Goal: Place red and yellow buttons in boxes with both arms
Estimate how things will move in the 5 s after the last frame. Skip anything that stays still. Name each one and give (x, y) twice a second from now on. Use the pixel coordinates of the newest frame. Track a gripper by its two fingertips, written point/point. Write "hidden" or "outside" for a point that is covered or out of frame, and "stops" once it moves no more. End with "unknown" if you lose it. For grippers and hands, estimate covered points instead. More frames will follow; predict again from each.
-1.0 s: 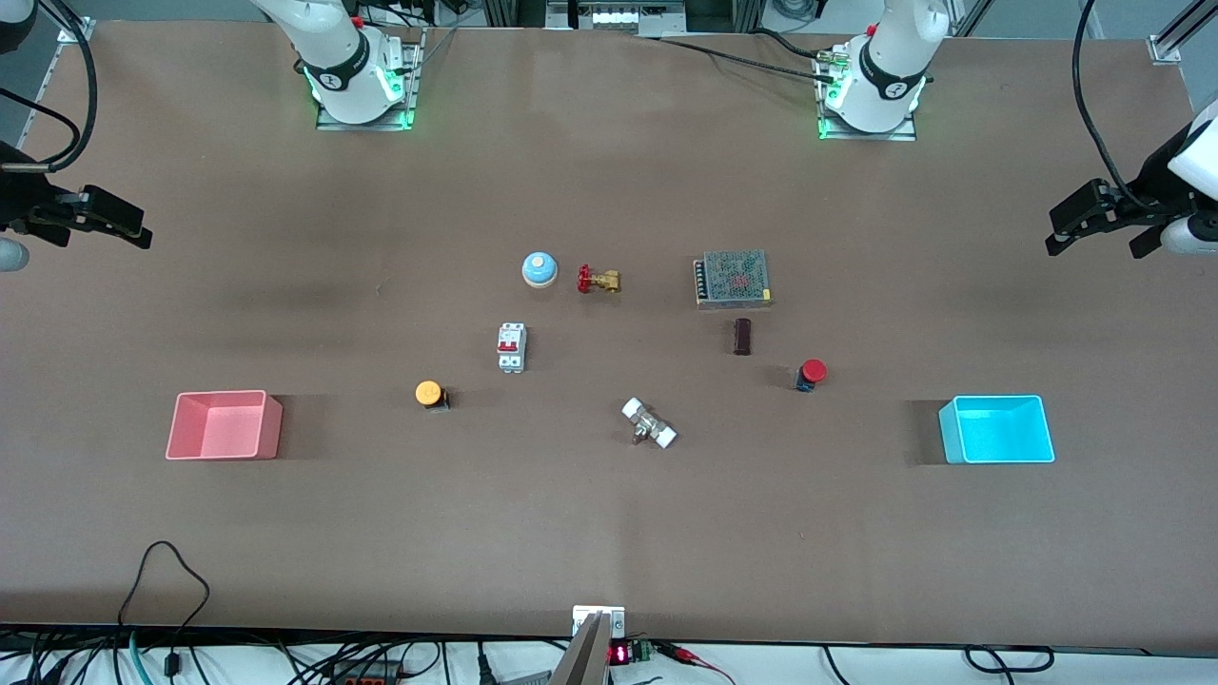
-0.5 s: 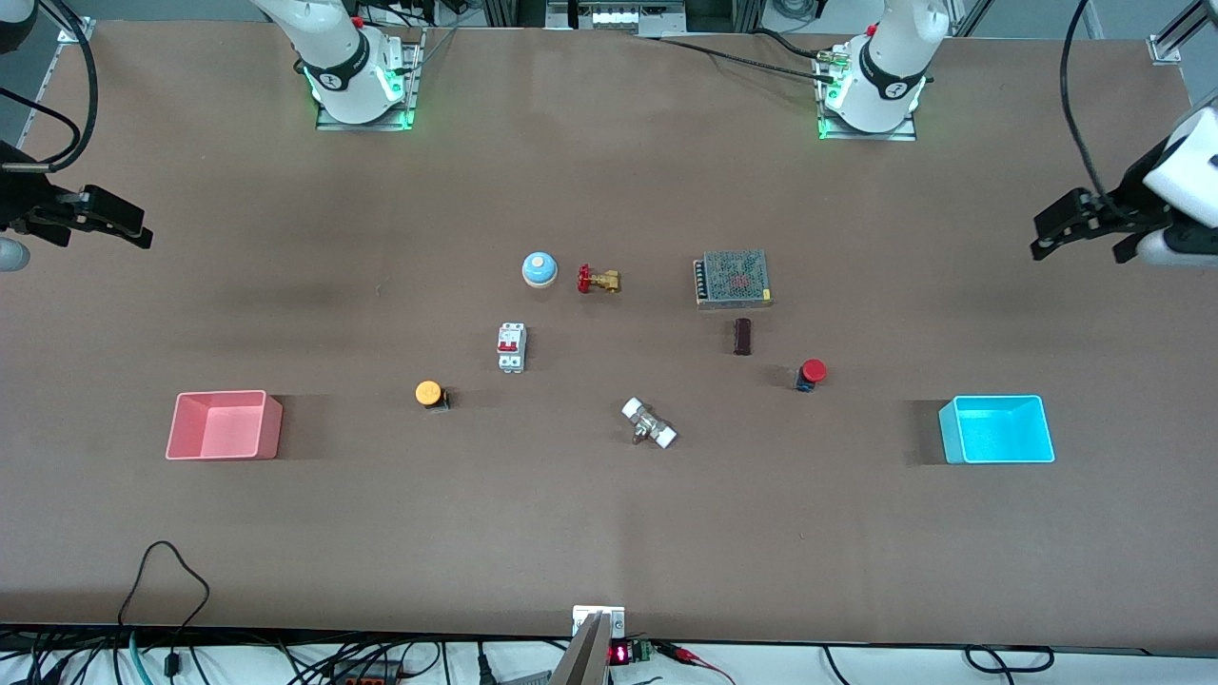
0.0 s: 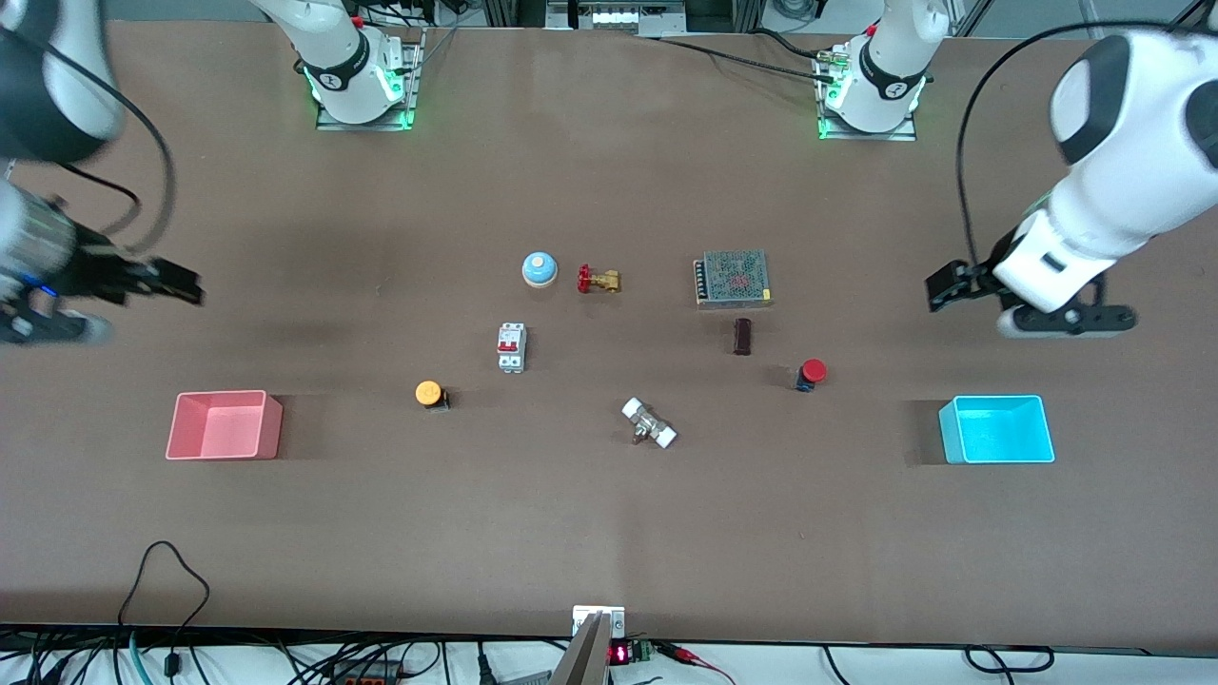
yellow push button: (432, 394) (432, 394) (432, 394) (432, 394) (432, 394) (432, 394) (386, 405) (332, 417) (262, 425) (211, 425) (210, 424)
red push button: (811, 375) (811, 375) (811, 375) (811, 375) (811, 375) (811, 375) (840, 384) (874, 394) (930, 401) (994, 402) (1012, 407)
robot's left gripper: (933, 306)/(999, 305) (860, 347)/(918, 343) (803, 366)/(854, 359) (789, 368)/(837, 361) (788, 369)/(821, 364) (792, 371)/(815, 367) (796, 374)/(817, 370) (840, 393)/(861, 389) (907, 394)/(930, 392) (986, 397)/(1009, 396) (1001, 396)/(1024, 396)
robot's right gripper: (130, 300)/(199, 300) (295, 363)/(357, 354) (372, 391)/(429, 384) (410, 399)/(463, 393) (401, 400)/(454, 393) (405, 398)/(455, 391) (421, 397)/(443, 394) (373, 411)/(397, 408) (237, 424)/(262, 426) (214, 420)/(238, 422) (207, 415)/(231, 417)

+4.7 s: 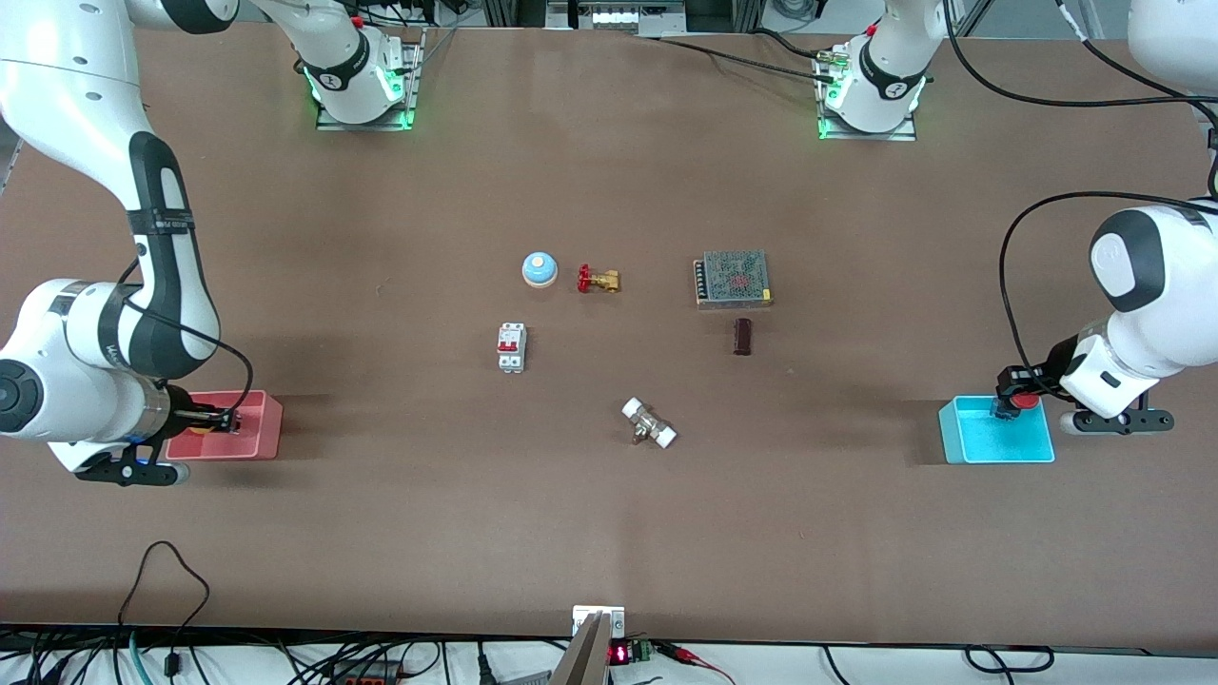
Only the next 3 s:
red push button: (1018, 401) (1007, 413) (996, 423) stops
robot's left gripper: (1001, 394)/(1024, 394) (992, 404)/(1014, 404) (980, 417)/(1003, 416) (989, 435)/(1032, 436) (971, 416)/(1024, 419) (991, 363)/(1054, 367) (1012, 304)/(1086, 308)
robot's right gripper: (206, 417)/(230, 420) (212, 416)/(236, 418) (218, 421)/(240, 423) (200, 425)/(246, 429) (126, 398)/(191, 402) (78, 318)/(152, 320) (49, 254)/(123, 258)

